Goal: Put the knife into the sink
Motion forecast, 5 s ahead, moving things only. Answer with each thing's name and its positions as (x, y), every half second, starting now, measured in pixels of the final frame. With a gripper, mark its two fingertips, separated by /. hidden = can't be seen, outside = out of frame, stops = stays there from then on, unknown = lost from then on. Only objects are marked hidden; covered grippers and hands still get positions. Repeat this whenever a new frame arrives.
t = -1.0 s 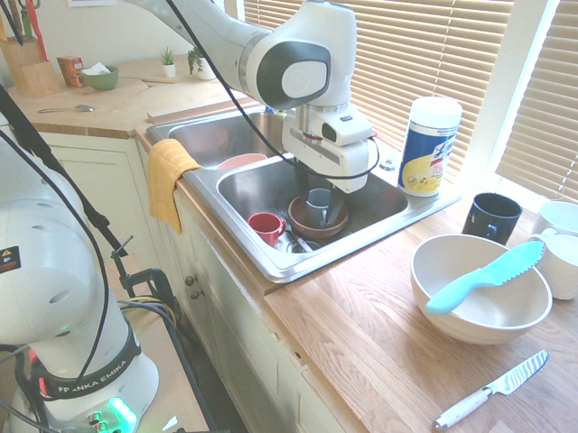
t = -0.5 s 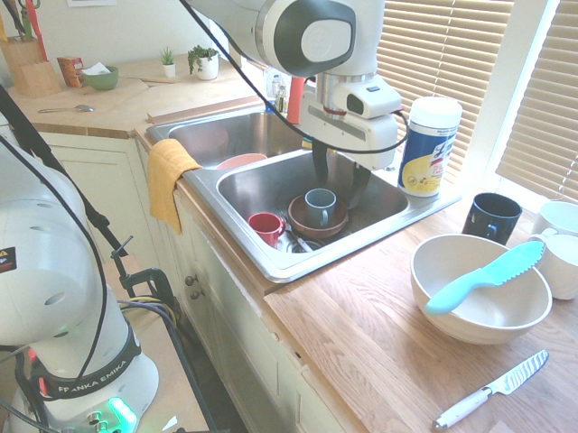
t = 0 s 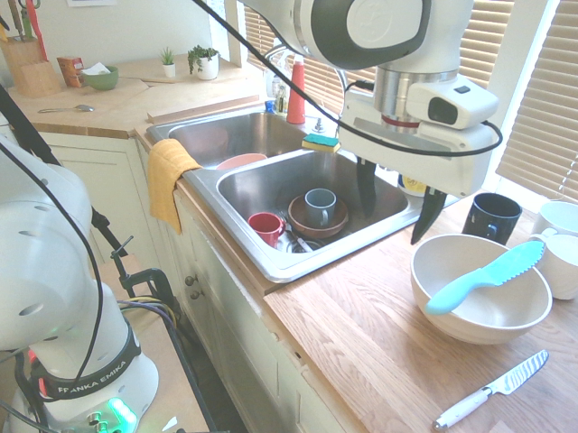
light blue plastic knife: (485, 277) (485, 277) (485, 277) (485, 277) (483, 278) (480, 255) (480, 200) (443, 162) (357, 139) (328, 179) (324, 201)
gripper: (423, 243)/(378, 217) (480, 295)/(430, 261) (492, 307)/(445, 271) (492, 299)/(452, 271) (480, 296)/(458, 279) (478, 287)/(469, 281) (478, 214)/(468, 210) (436, 170)/(427, 166) (358, 149)/(352, 146) (325, 178)/(321, 175) (326, 208)/(323, 205)

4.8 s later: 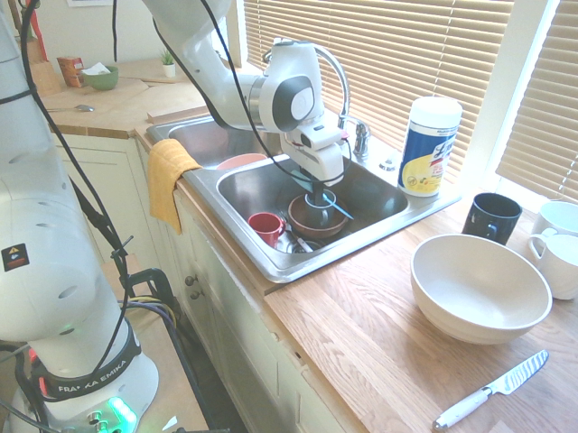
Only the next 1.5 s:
light blue plastic knife: (321, 194) (328, 211) (326, 228) (319, 243)
gripper: (319, 201)/(315, 198) (333, 217)/(330, 214) (326, 232)/(323, 229) (322, 253)/(319, 249)

